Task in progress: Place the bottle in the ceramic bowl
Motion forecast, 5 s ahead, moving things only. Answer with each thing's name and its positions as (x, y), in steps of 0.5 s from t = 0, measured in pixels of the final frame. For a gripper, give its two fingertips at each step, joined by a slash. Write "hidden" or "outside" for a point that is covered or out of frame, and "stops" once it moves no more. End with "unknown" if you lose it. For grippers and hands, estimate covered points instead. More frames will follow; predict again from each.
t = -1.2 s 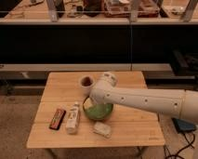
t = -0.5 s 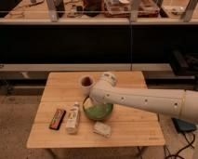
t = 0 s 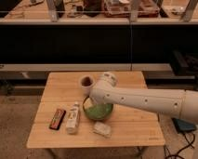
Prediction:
robot's right gripper: (103, 98)/(85, 107) (103, 98)/(85, 107) (103, 98)/(85, 107) (93, 93)/(74, 101) (86, 95)/(68, 103) (81, 96)/(62, 104) (76, 104)/(64, 108) (80, 104)/(62, 111) (81, 108)/(62, 114) (82, 110)/(63, 117) (81, 110)/(63, 118)

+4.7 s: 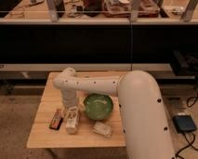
white labeled bottle: (73, 119) (73, 119) (73, 119) (73, 119) (73, 119) (73, 119) (73, 118) (74, 107) (85, 96) (94, 102) (98, 106)
robot's right gripper: (82, 111)/(63, 118) (81, 109)/(63, 116) (79, 109)/(60, 116) (79, 111)/(60, 118) (79, 114)/(60, 121) (79, 115)/(62, 121) (76, 116)/(67, 119) (75, 107)/(68, 109) (84, 93)/(76, 95) (95, 97)/(87, 98) (102, 103)/(89, 104)

